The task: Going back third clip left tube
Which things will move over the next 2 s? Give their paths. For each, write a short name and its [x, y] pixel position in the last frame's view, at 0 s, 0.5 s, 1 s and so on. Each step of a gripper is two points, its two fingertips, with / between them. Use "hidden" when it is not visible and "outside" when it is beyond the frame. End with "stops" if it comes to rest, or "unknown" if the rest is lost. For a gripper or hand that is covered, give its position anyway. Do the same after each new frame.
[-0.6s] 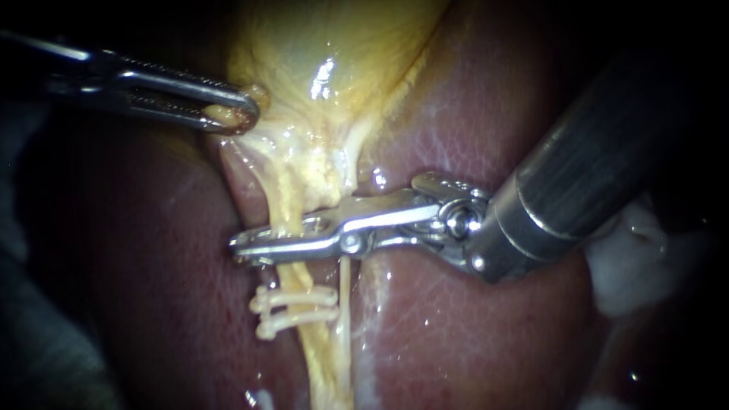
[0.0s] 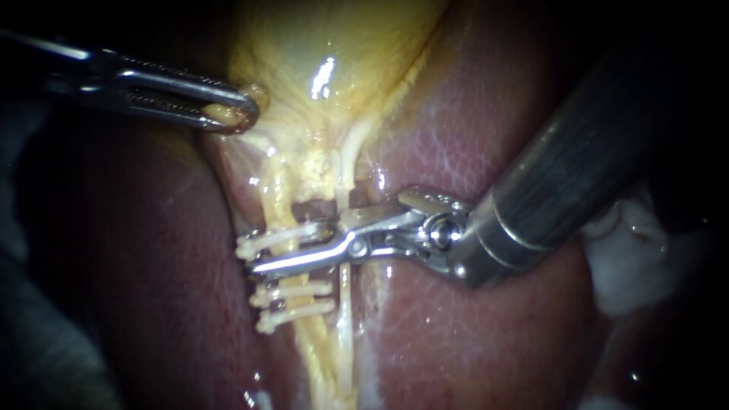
white surgical clip: [275, 239] [273, 239] [272, 238] [282, 240] [297, 252]
yellow gallbladder with tubes: [327, 108] [327, 108] [327, 108] [336, 109] [345, 115]
left gripper: [257, 110]/[248, 124] [255, 110]/[246, 124] [255, 110]/[246, 124] [273, 113]/[264, 128] [303, 125]/[293, 141]
right gripper: [252, 237]/[251, 271] [308, 239]/[310, 284] [415, 196]/[418, 268] [434, 191]/[436, 265] [434, 191]/[436, 266]

